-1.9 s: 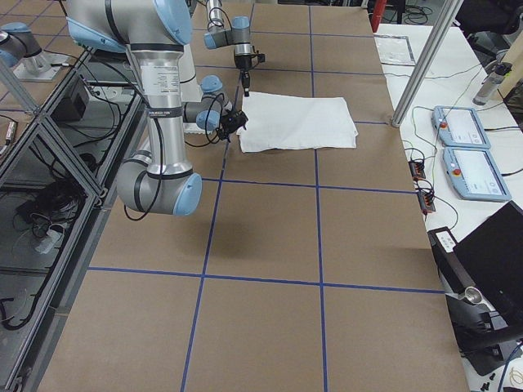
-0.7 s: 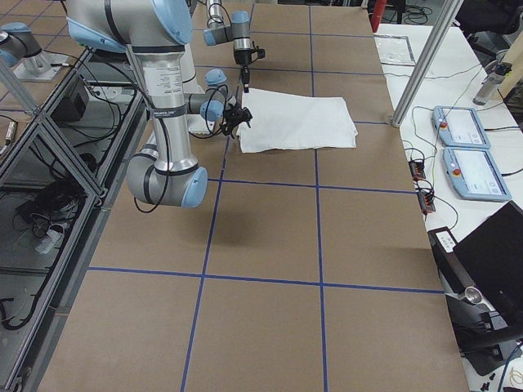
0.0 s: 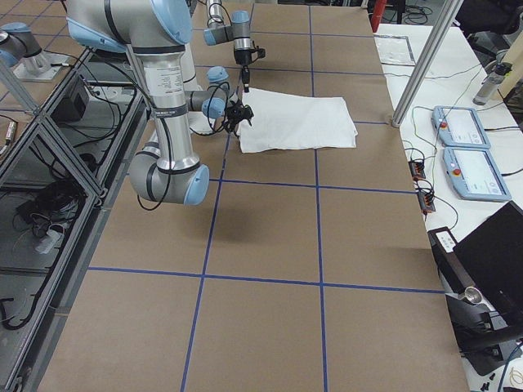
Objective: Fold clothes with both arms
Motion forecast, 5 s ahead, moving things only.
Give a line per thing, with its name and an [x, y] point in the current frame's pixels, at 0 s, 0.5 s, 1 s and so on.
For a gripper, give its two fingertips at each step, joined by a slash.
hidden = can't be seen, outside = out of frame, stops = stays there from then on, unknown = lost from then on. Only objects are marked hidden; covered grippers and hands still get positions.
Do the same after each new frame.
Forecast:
white cloth garment: [297, 122] [297, 122] [297, 122] [297, 122] [297, 122] [297, 122] [294, 121] [284, 119] [275, 117] [269, 116] [276, 118]
robot's left gripper: [246, 94]/[247, 94] [246, 94]/[246, 94] [246, 94]/[246, 94] [246, 93]/[246, 93] [246, 93]/[246, 93] [246, 93]/[246, 94] [246, 93]/[246, 93] [246, 92]/[246, 92] [238, 73]/[238, 73] [244, 67]/[244, 67] [270, 77]/[270, 77]
robot's right gripper: [250, 126]/[237, 136] [252, 127]/[238, 137] [251, 130]/[237, 139] [251, 130]/[238, 139] [251, 131]/[238, 139] [250, 132]/[240, 139] [246, 133]/[245, 133] [245, 126]/[244, 127] [231, 105]/[230, 105] [239, 98]/[238, 99] [269, 110]/[268, 111]

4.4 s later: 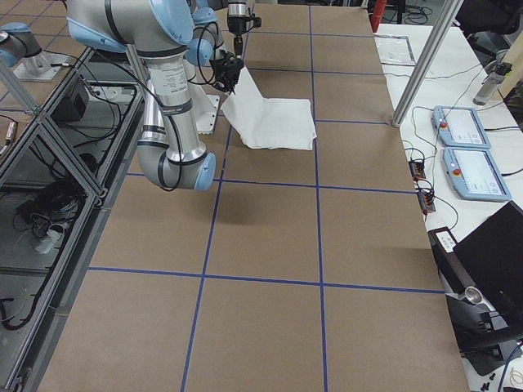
white cloth garment: [267, 115] [274, 118] [281, 120] [288, 122] [292, 122] [295, 121] stops
robot's left gripper: [239, 66]/[239, 66] [265, 75]/[265, 75] [284, 87]/[284, 87] [296, 91]/[296, 91] [301, 89]/[301, 89] [307, 81]/[307, 86] [310, 72]/[309, 79] stops
robot's right gripper: [233, 96]/[232, 97] [262, 107]/[262, 108] [286, 116]/[286, 117] [299, 119]/[298, 119] [306, 120]/[305, 122] [314, 112]/[309, 120] [317, 109]/[311, 120] [320, 113]/[316, 121] [322, 120]/[319, 126] [321, 126]/[321, 126] [326, 132]/[326, 132]

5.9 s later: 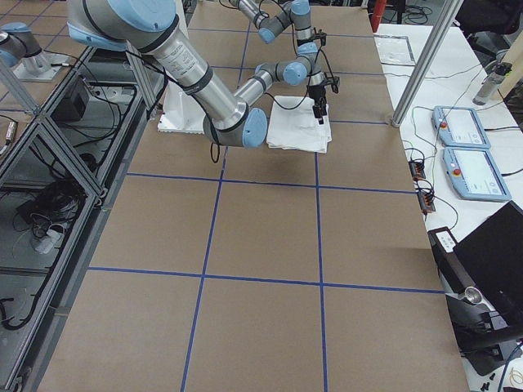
robot's left gripper: [309, 71]/[308, 78] [309, 71]/[308, 78] [309, 71]/[308, 78] [309, 71]/[308, 78] [308, 69]/[307, 76] [304, 53]/[301, 59] [306, 21]/[300, 29] outside/[289, 1] outside stops
robot's right gripper: [321, 112]/[318, 122] [302, 114]/[301, 124] [316, 125]/[316, 134] [335, 128]/[336, 137] [338, 124]/[340, 135] [340, 133]/[347, 146] [332, 166]/[344, 184] [307, 217]/[319, 242] [286, 237]/[294, 265] stops

